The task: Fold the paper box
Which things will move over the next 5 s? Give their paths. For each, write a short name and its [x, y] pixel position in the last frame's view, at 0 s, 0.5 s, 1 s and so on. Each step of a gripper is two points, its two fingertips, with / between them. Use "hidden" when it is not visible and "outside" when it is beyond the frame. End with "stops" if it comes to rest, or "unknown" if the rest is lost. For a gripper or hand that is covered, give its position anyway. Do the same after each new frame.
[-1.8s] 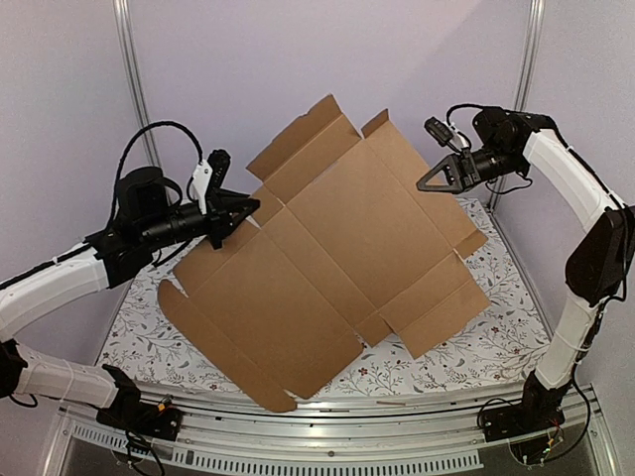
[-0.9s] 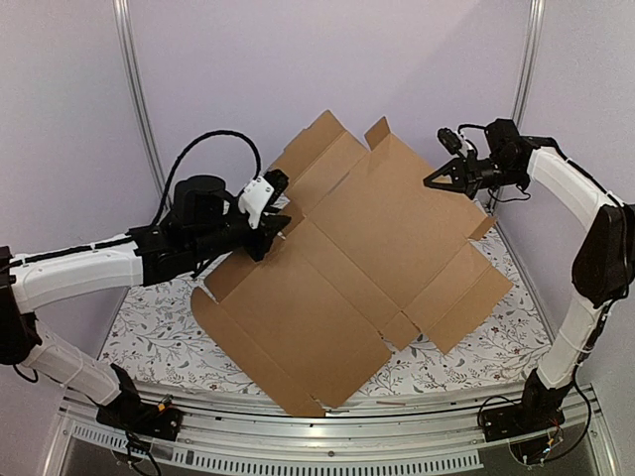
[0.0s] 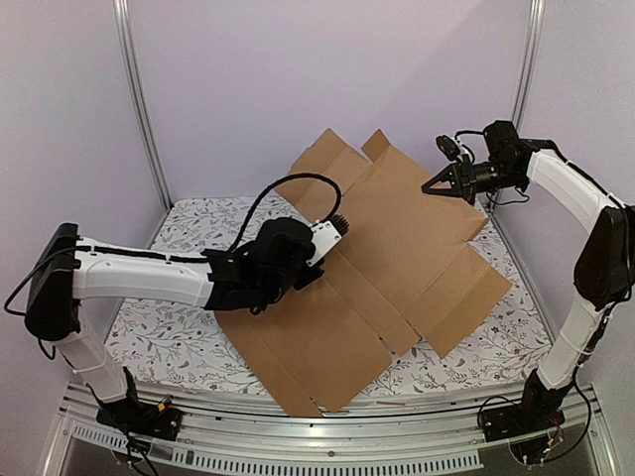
brown cardboard box blank: [355, 273] [357, 274] [353, 273] [341, 265] [334, 257] [337, 254] [333, 234] [332, 235] [331, 238] [333, 243] [345, 247]
robot's left gripper: [306, 236]/[316, 249] [300, 232]/[325, 264] [213, 181]/[238, 199] [217, 198]/[235, 208] [229, 182]/[239, 189] [238, 196]/[244, 206] [213, 157]/[222, 165] [248, 171]/[252, 178] [264, 193]/[262, 199] [266, 194]/[260, 200] [282, 210]/[280, 213]
robot's right gripper: [423, 190]/[423, 190] [423, 193]/[423, 193] [420, 199]/[420, 199] [423, 190]/[423, 190] [426, 180]/[426, 180] [426, 172]/[426, 172] [432, 152]/[432, 152] [432, 153]/[432, 153] [431, 156]/[431, 156] stops

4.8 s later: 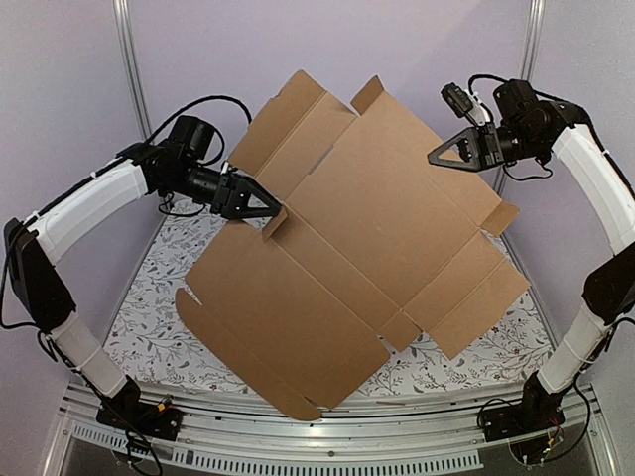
brown cardboard box blank: [342, 246] [351, 250] [355, 252] [349, 242] [352, 245] [354, 246] [350, 243] [361, 270] [365, 297] [361, 302] [361, 302]
robot's left gripper: [281, 209]/[278, 212] [283, 215]/[281, 218] [287, 219]/[280, 223] [274, 207]/[266, 211] [281, 213]/[269, 214] [287, 210]/[280, 210] [260, 184]/[268, 188] [263, 193]/[280, 199] [308, 230]/[325, 237] [330, 246]/[344, 253] [339, 254]/[343, 257]
robot's right gripper: [430, 159]/[430, 159] [431, 156]/[431, 156] [433, 153]/[433, 153] [439, 148]/[439, 148] [440, 149]/[440, 149] [441, 149]/[441, 149] [435, 151]/[435, 151] [426, 198]/[426, 198] [445, 244]/[457, 255] [457, 245]/[471, 247] [427, 308]/[429, 289]

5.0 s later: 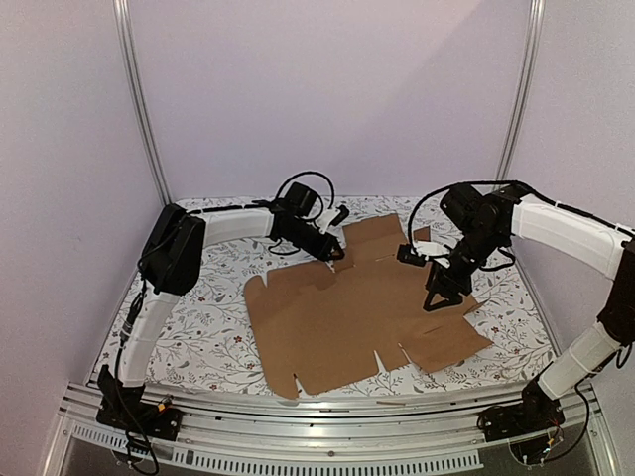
brown cardboard box blank: [361, 302] [388, 318] [393, 330] [392, 330] [392, 331] [398, 336] [405, 339] [410, 341] [410, 339] [397, 328] [363, 303]
robot's left gripper: [339, 254]/[343, 257] [360, 278]/[361, 279] [363, 284]/[370, 297] [343, 229]/[344, 230] [368, 288]/[368, 288] [374, 299]/[374, 300] [376, 310]/[376, 310] [379, 319]/[379, 319] [378, 320]/[378, 320] [354, 299]/[354, 299] [324, 283]/[324, 283]
robot's right gripper: [427, 307]/[429, 289] [415, 292]/[420, 286] [419, 300]/[423, 298] [418, 301]/[422, 300] [418, 301]/[421, 300] [418, 301]/[421, 300] [416, 302]/[420, 301] [416, 302]/[419, 302] [415, 301]/[419, 301] [438, 257]/[444, 256] [438, 298]/[451, 298]

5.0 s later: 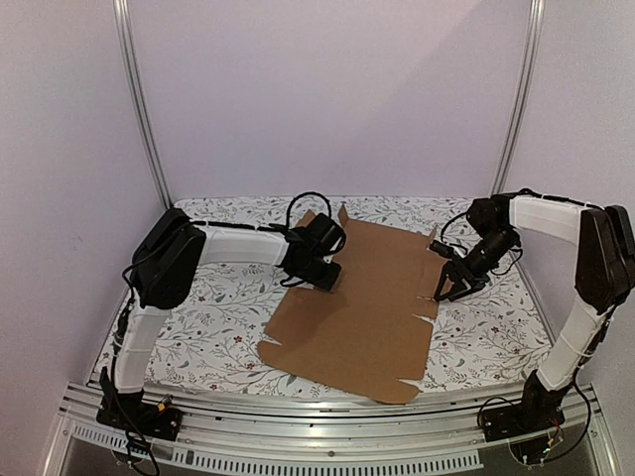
brown cardboard box blank: [361, 301] [361, 306] [360, 311] [359, 314] [358, 316] [356, 317] [358, 315] [362, 312] stops
robot's left gripper: [324, 283]/[324, 283] [324, 284]/[324, 284] [318, 289]/[318, 289] [319, 290]/[319, 290] [322, 303]/[322, 303] [324, 303]/[324, 303] [328, 301]/[328, 301] [332, 301]/[332, 301] stops
robot's right gripper: [438, 298]/[450, 298] [432, 300]/[450, 300] [424, 312]/[443, 313] [424, 312]/[442, 313] [419, 312]/[436, 315] [415, 314]/[431, 319] [406, 301]/[420, 306] [391, 299]/[404, 304] [387, 302]/[401, 309] [387, 298]/[401, 311] [392, 301]/[401, 311]

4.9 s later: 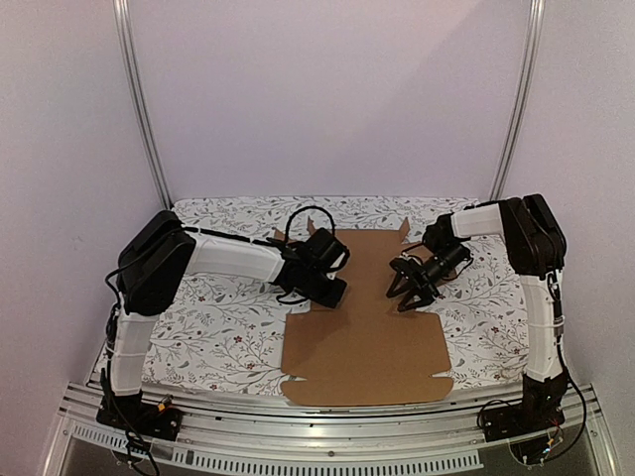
robot's left gripper: [334, 301]/[334, 301] [338, 302]/[338, 302] [338, 302]/[338, 302] [338, 302]/[338, 302] [338, 302]/[338, 302] [337, 302]/[338, 302] [337, 302]/[337, 302] [335, 302]/[336, 302] [334, 303]/[334, 303] [334, 303]/[334, 303] [306, 283]/[323, 292]
robot's right gripper: [389, 299]/[400, 311] [401, 298]/[407, 302] [396, 287]/[399, 290] [411, 263]/[412, 265] [429, 281]/[429, 282] [418, 298]/[418, 298] [417, 303]/[417, 303] [435, 276]/[435, 276] [406, 300]/[406, 300] [405, 301]/[405, 301] [411, 296]/[412, 296]

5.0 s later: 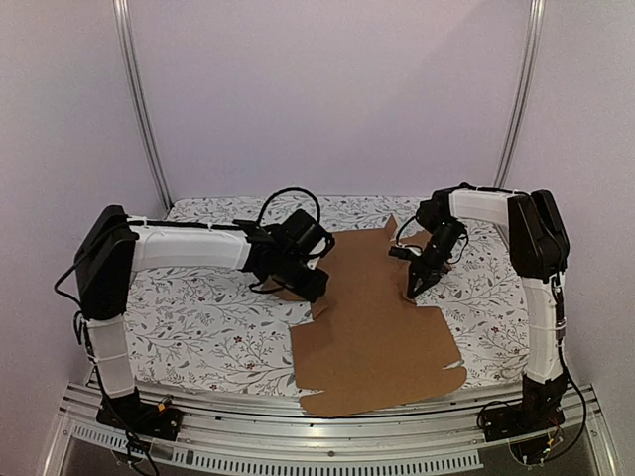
brown cardboard box blank: [364, 313] [364, 313] [361, 315] [355, 316] [364, 309] [364, 312] [367, 318] [370, 313] [368, 282] stops
robot's left gripper: [306, 283]/[323, 292] [234, 250]/[261, 251] [263, 277]/[276, 276] [284, 260]/[284, 260] [301, 247]/[302, 248] [304, 247]/[305, 247] [278, 249]/[294, 256] [231, 242]/[252, 242] [258, 246]/[274, 245] [285, 244]/[297, 247] [305, 254]/[319, 264]
robot's right gripper: [411, 296]/[412, 296] [429, 252]/[436, 248] [432, 264]/[440, 260] [422, 222]/[430, 211] [405, 221]/[412, 205] [403, 229]/[404, 228] [398, 233]/[398, 232] [388, 227]/[388, 227] [371, 202]/[371, 202] [372, 214]/[372, 214] [373, 219]/[373, 219]

